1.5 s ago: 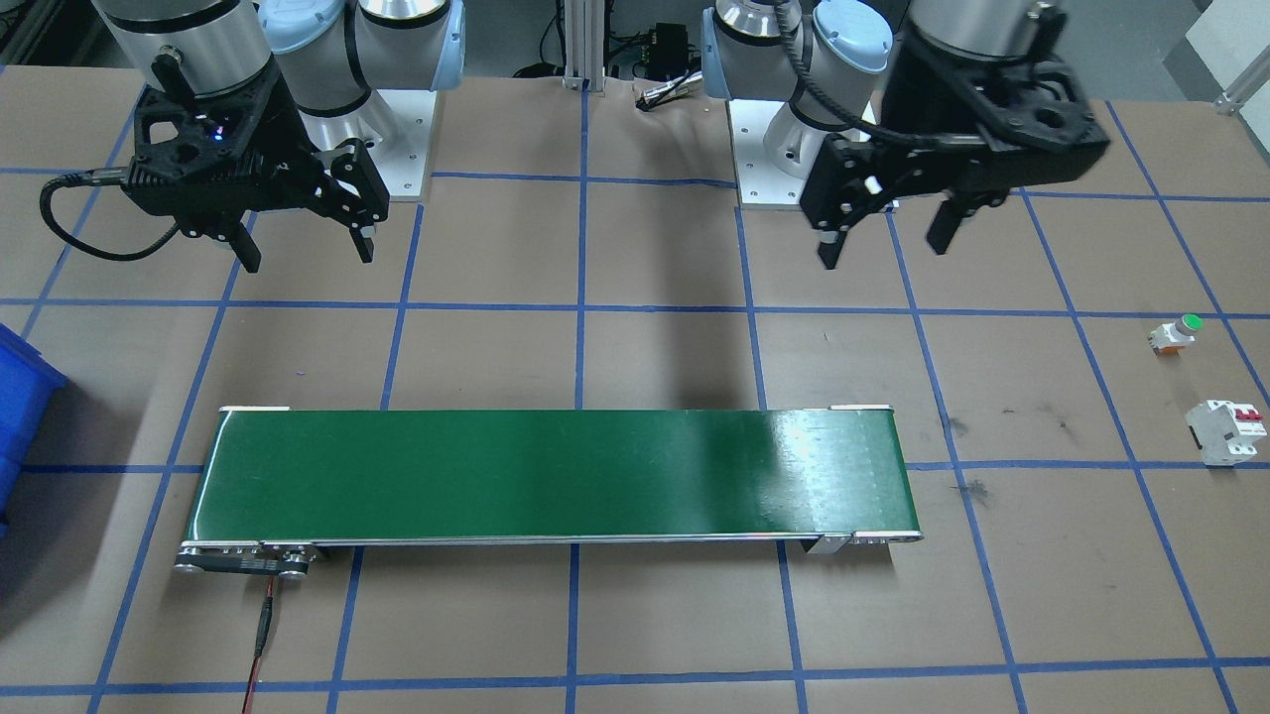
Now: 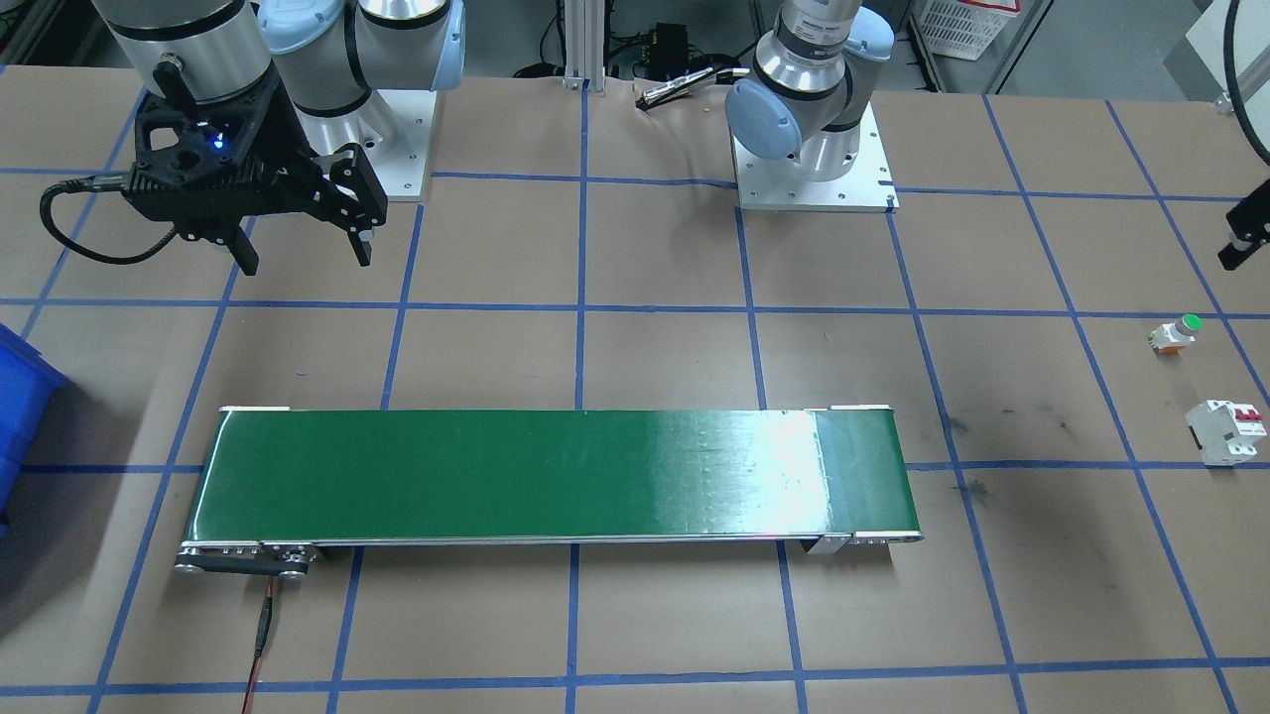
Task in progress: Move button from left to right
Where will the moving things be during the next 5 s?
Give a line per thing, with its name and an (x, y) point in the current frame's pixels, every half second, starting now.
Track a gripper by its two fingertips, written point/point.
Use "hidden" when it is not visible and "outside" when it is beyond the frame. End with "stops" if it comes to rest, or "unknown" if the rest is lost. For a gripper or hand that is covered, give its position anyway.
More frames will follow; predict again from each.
green-capped push button: (1175, 335) (1175, 335) (1175, 335) (1175, 335) (1175, 335) (1183, 330) (1191, 326) (1147, 361) (1092, 403) (1027, 441) (896, 457)
right gripper: (1226, 268)/(1268, 260) (1210, 293)/(1263, 289) (1194, 319)/(1257, 319) (1177, 343)/(1248, 347) (1150, 343)/(1209, 347) (1160, 336)/(1212, 339) (1171, 330)/(1216, 330) (1126, 364)/(1171, 364) (1071, 405)/(1117, 405) (1005, 442)/(1053, 443) (874, 457)/(920, 459)

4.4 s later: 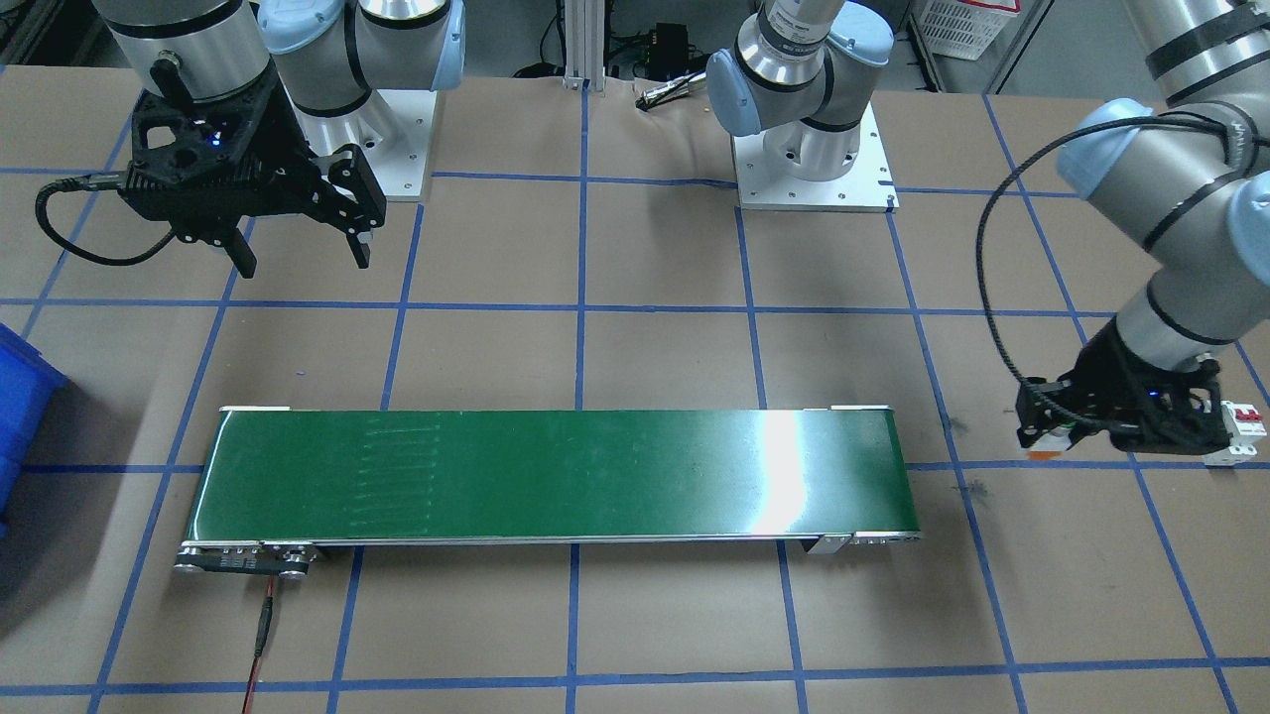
green-capped push button: (1046, 438) (915, 454) (871, 460) (848, 463) (815, 465) (782, 466) (748, 466) (708, 466) (660, 466) (621, 466) (583, 466)
left gripper: (248, 278)/(363, 268) (256, 292)/(368, 282) (260, 299)/(371, 289) (261, 301)/(372, 292) (256, 301)/(369, 292) (258, 316)/(370, 305) (264, 342)/(376, 328) (283, 376)/(392, 358) (303, 415)/(406, 396) (285, 442)/(384, 427) (267, 470)/(361, 458)
right gripper: (1024, 440)/(1072, 440) (893, 455)/(939, 456) (850, 460)/(895, 463) (830, 455)/(884, 462) (806, 432)/(888, 447) (808, 390)/(905, 401) (830, 332)/(933, 332) (843, 291)/(950, 285) (844, 276)/(952, 273) (846, 257)/(955, 256) (847, 238)/(958, 239)

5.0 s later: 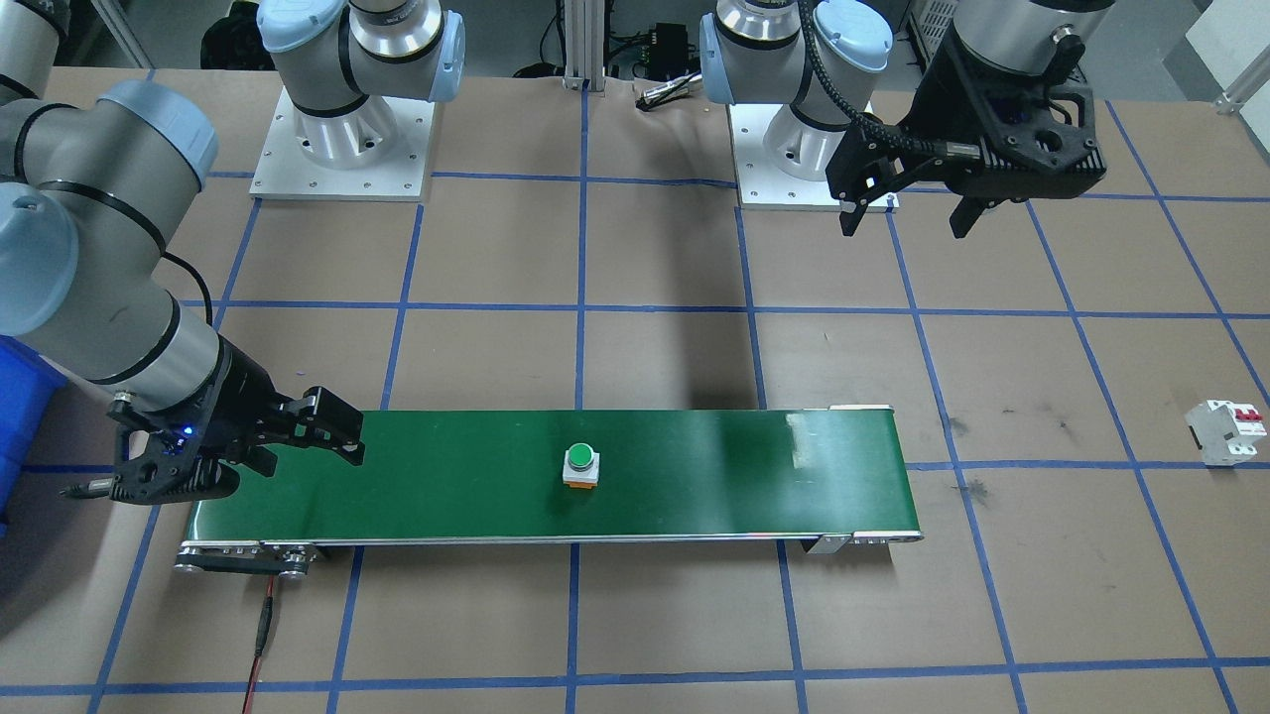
green-capped push button: (579, 466) (541, 466) (502, 466) (462, 467) (421, 468) (389, 468) (358, 468) (311, 464) hidden hidden hidden
left gripper: (266, 472)/(359, 460) (287, 468)/(377, 459) (308, 464)/(395, 457) (325, 463)/(409, 458) (337, 464)/(417, 460) (334, 466)/(397, 464) (330, 468)/(376, 468) (288, 463)/(333, 463) outside outside outside
right gripper: (847, 236)/(958, 238) (845, 234)/(956, 236) (842, 233)/(954, 235) (838, 231)/(949, 233) (833, 230)/(942, 232) (830, 226)/(938, 228) stops

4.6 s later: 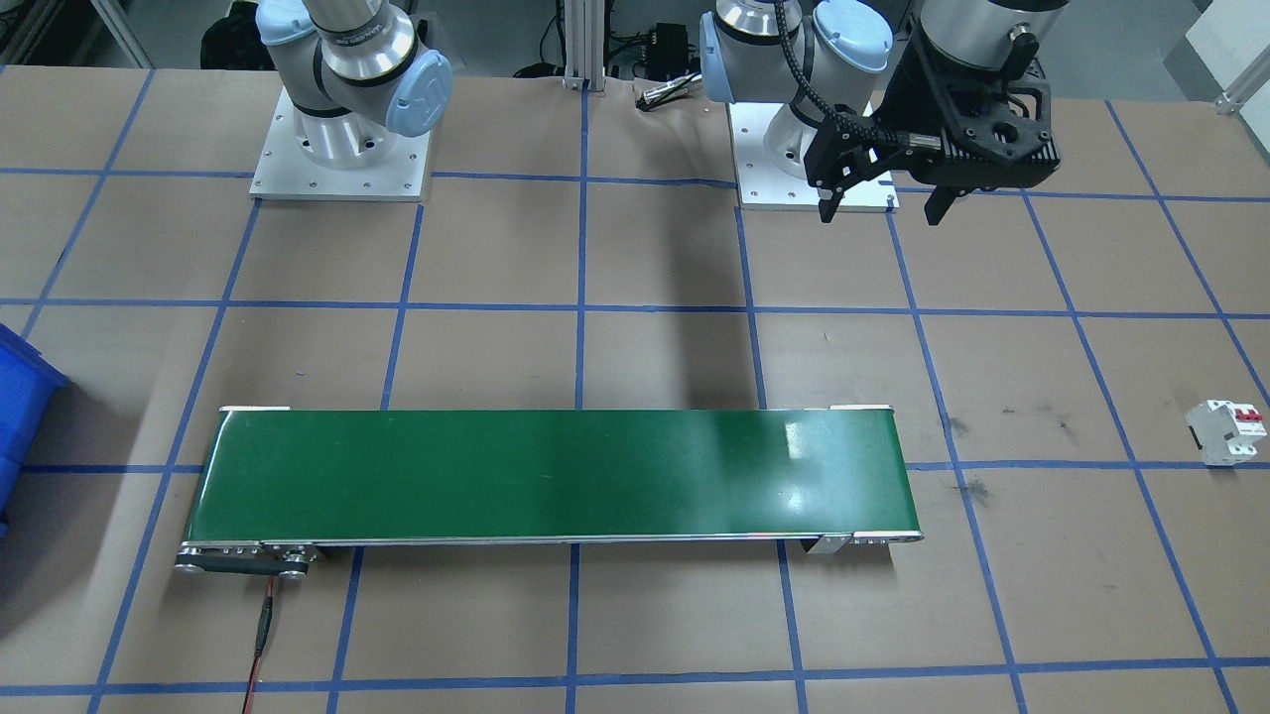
left gripper: outside outside outside outside outside outside outside outside (109, 276)/(222, 287) (166, 278)/(280, 282) (224, 280)/(337, 278)

